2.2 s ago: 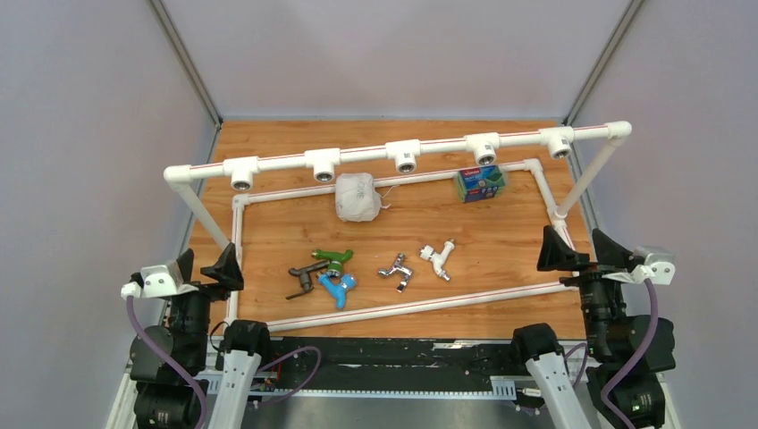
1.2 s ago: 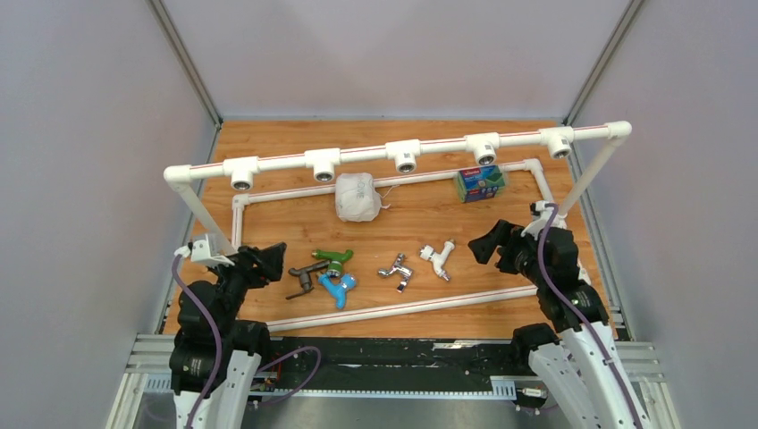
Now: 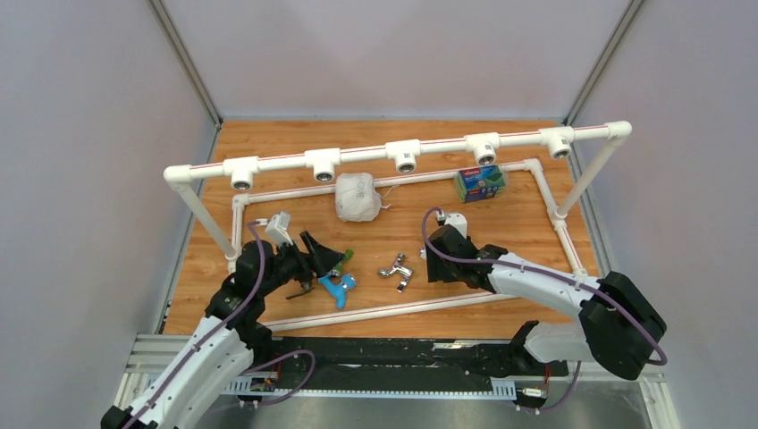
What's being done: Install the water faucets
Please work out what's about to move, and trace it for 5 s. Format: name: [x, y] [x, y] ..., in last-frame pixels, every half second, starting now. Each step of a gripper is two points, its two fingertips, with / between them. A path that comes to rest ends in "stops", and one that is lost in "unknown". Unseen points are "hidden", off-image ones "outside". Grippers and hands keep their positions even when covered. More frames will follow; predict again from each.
white faucet with chrome knob: [438, 258] hidden hidden [396, 250] [391, 250] [380, 251] [372, 251] [364, 250] [366, 253] [381, 254] [381, 263]
robot's left gripper: [326, 259]/[344, 255] [352, 267]/[372, 265] [367, 255]/[384, 251] [389, 259]/[405, 252] [385, 251]/[393, 246] [371, 258]/[379, 251] [365, 258]/[373, 250] [360, 257]/[368, 249] [335, 240]/[354, 236] [331, 236]/[349, 260] [362, 242]/[367, 276]
robot's right gripper: [431, 272]/[453, 269] [436, 270]/[442, 269] [419, 268]/[424, 266] [395, 270]/[400, 266] [389, 270]/[394, 266] [382, 275]/[408, 251] [365, 284]/[387, 259] [368, 266]/[373, 260] [370, 265]/[375, 258] [391, 262]/[395, 254] [383, 285]/[385, 277]

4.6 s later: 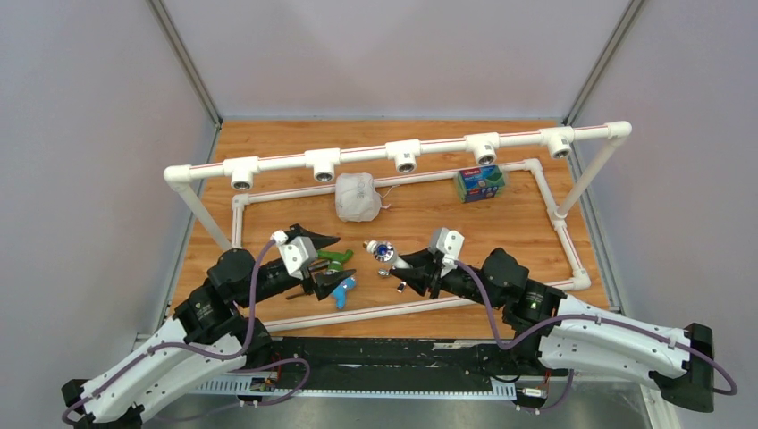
white faucet with chrome knob: [386, 255] [379, 267] [374, 271] [374, 266] [372, 259] [373, 251] [400, 243] [424, 241] [440, 229] [487, 201] [521, 171]
white pipe frame with sockets: [397, 218] [397, 218] [397, 218] [397, 218] [397, 218] [397, 218] [397, 218] [397, 218] [393, 216] [372, 208] [356, 202]
robot's left gripper: [341, 239]/[356, 269] [361, 247]/[364, 281] [365, 256]/[366, 275] [365, 259]/[366, 270] [361, 256]/[362, 267] [359, 251]/[362, 263] [345, 212]/[361, 240] [335, 151]/[363, 177] [346, 137]/[369, 165] [362, 150]/[363, 153] [319, 133]/[324, 143]
robot's right gripper: [390, 270]/[394, 262] [384, 284]/[386, 276] [382, 287]/[384, 279] [375, 286]/[380, 270] [368, 274]/[372, 263] [367, 263]/[372, 253] [396, 256]/[401, 249] [421, 254]/[428, 248] [437, 237]/[445, 231] [493, 204]/[503, 202] [510, 181]/[520, 178]

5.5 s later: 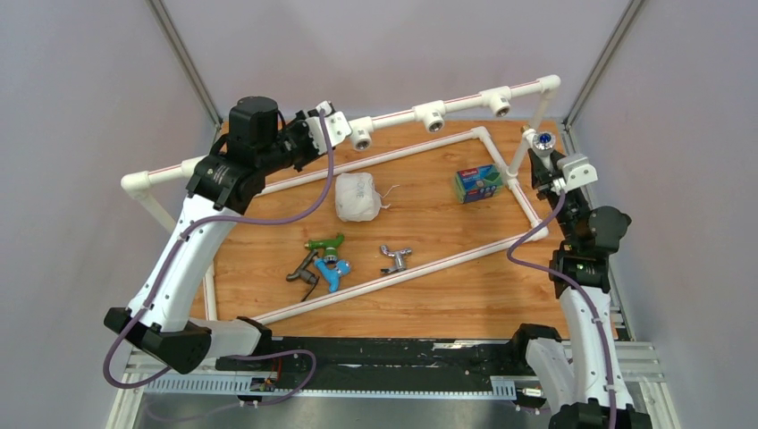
white faucet with chrome knob: [539, 143] [522, 144] [519, 133] [515, 129] [509, 131] [504, 134] [502, 134] [502, 132] [502, 130] [496, 128] [499, 124]
robot's right gripper: [530, 148]/[540, 143] [516, 147]/[524, 141] [523, 130]/[531, 124] [521, 123]/[527, 117] [509, 131]/[515, 125] [512, 130]/[518, 125] [510, 130]/[516, 125] [510, 128]/[515, 122] [512, 126]/[517, 120] [505, 124]/[509, 119] [512, 115]/[514, 109]

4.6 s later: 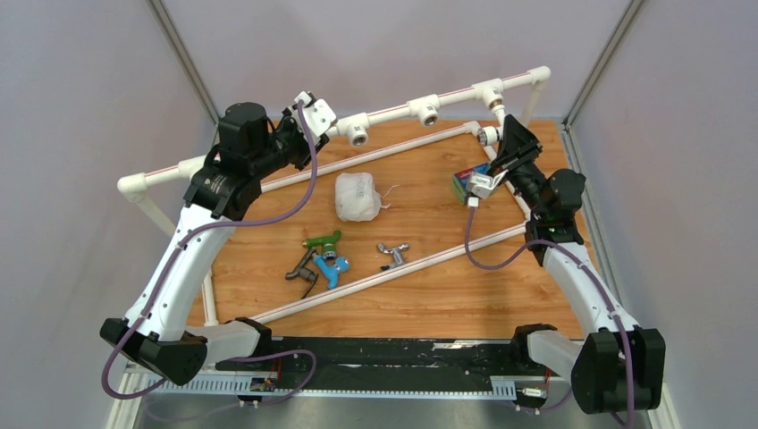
white faucet with chrome knob: [494, 128] [501, 122] [491, 123] [487, 117] [491, 115] [493, 115] [492, 115] [491, 115] [488, 114] [487, 111] [486, 105]
robot's left gripper: [318, 127]/[328, 140] [315, 126]/[325, 138] [314, 126]/[325, 137] [327, 162]/[327, 162] [311, 148]/[328, 167] [298, 101]/[323, 130] [306, 117]/[320, 141] [312, 119]/[316, 130] stops
robot's right gripper: [505, 122]/[508, 117] [512, 114]/[513, 108] [500, 119]/[502, 113] [492, 117]/[497, 111] [494, 115]/[501, 108] [494, 116]/[501, 109] [497, 114]/[503, 107] [501, 110]/[504, 104] [497, 108]/[499, 102] [494, 107]/[498, 101] [486, 105]/[492, 98]

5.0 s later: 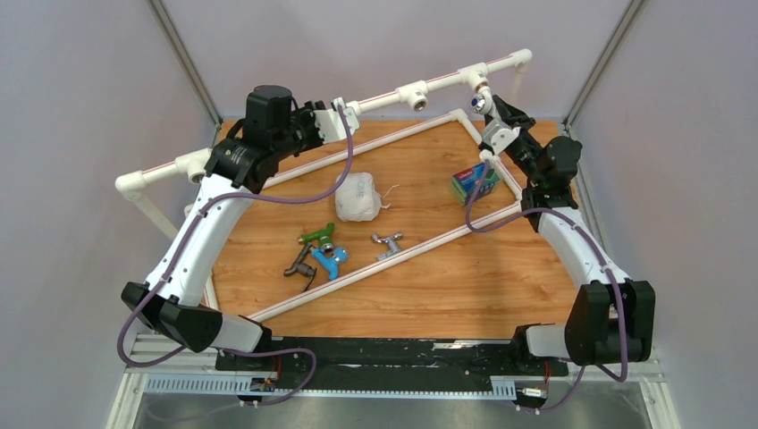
white faucet with chrome knob: [486, 104] [487, 107] [488, 119] [497, 129] [507, 138] [512, 143] [505, 139] [497, 139] [492, 139] [489, 136] [488, 131]
robot's left gripper: [312, 118]/[316, 129] [312, 118]/[317, 129] [313, 120]/[318, 131] [316, 131]/[321, 143] [311, 124]/[328, 152] [321, 95]/[343, 122] [365, 100]/[380, 128] [378, 115]/[383, 128] [381, 121]/[381, 122] [381, 119]/[383, 123] [381, 115]/[382, 120]
robot's right gripper: [485, 105]/[492, 98] [481, 111]/[489, 106] [480, 125]/[487, 121] [498, 138]/[507, 132] [508, 150]/[516, 144] [518, 141]/[524, 136] [512, 137]/[516, 132] [504, 134]/[508, 128] [499, 134]/[503, 129] [497, 131]/[500, 125] [498, 125]/[499, 119]

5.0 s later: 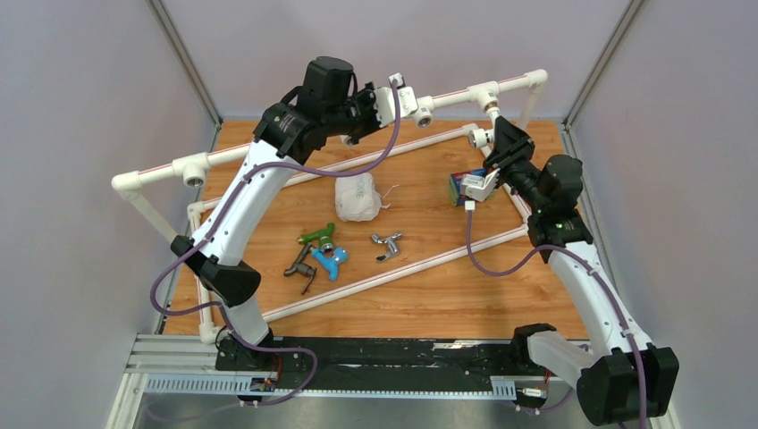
white faucet with chrome knob: [488, 130] [485, 129] [486, 127] [487, 124] [488, 119] [489, 113] [497, 107] stops
robot's left gripper: [380, 115]/[382, 120] [380, 113]/[382, 118] [380, 112]/[381, 117] [379, 112]/[381, 117] [380, 112]/[381, 118] [379, 110]/[381, 116] [379, 110]/[381, 116] [380, 110]/[381, 116] [378, 108]/[380, 114] [377, 106]/[379, 111] [384, 131]/[384, 131]
robot's right gripper: [498, 125]/[499, 119] [494, 123]/[493, 117] [497, 120]/[497, 114] [497, 120]/[499, 113] [494, 121]/[498, 113] [489, 115]/[497, 108] [491, 113]/[500, 108] [495, 110]/[502, 109] [494, 107]/[496, 110] [493, 102]/[491, 108] [490, 99]/[486, 105]

